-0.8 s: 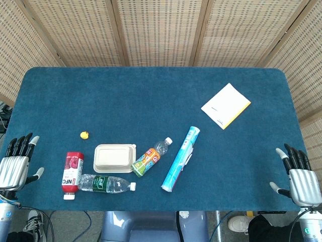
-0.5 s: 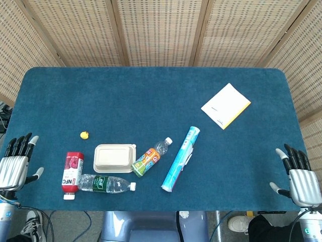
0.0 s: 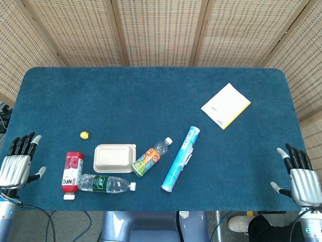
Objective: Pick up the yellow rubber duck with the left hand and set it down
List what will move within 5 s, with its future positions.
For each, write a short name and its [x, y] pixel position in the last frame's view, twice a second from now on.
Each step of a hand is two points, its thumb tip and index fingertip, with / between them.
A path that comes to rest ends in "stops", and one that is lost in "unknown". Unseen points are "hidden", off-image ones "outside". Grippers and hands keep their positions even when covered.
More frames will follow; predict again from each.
yellow rubber duck: [85, 135] [85, 135] [85, 135] [85, 135] [85, 135] [85, 135] [85, 136] [85, 136] [87, 133] [96, 127] [106, 130]
left robot hand: [44, 168]/[40, 136] [51, 154]/[52, 125] [59, 141]/[63, 118] [68, 137]/[73, 119] [76, 139]/[81, 123] [80, 141]/[85, 127] [81, 141]/[85, 130] [82, 141]/[85, 132] [85, 137]/[88, 128] [93, 130]/[97, 122] [104, 132]/[110, 126]
right robot hand: [272, 183]/[278, 149] [273, 182]/[279, 148] [273, 181]/[280, 148] [273, 181]/[280, 148] [274, 181]/[280, 148] [274, 181]/[281, 148] [274, 181]/[281, 148] [274, 181]/[281, 148] [275, 181]/[282, 148] [277, 179]/[285, 147] [282, 178]/[291, 146]

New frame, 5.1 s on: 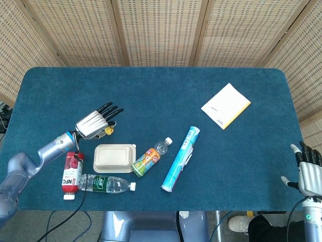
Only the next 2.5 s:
yellow rubber duck: [109, 131] [112, 139] [113, 139] [114, 139] stops
left robot hand: [106, 133]/[113, 127] [109, 141]/[116, 136] [110, 141]/[117, 136] [111, 141]/[118, 136] [112, 141]/[120, 136] [110, 135]/[122, 124]

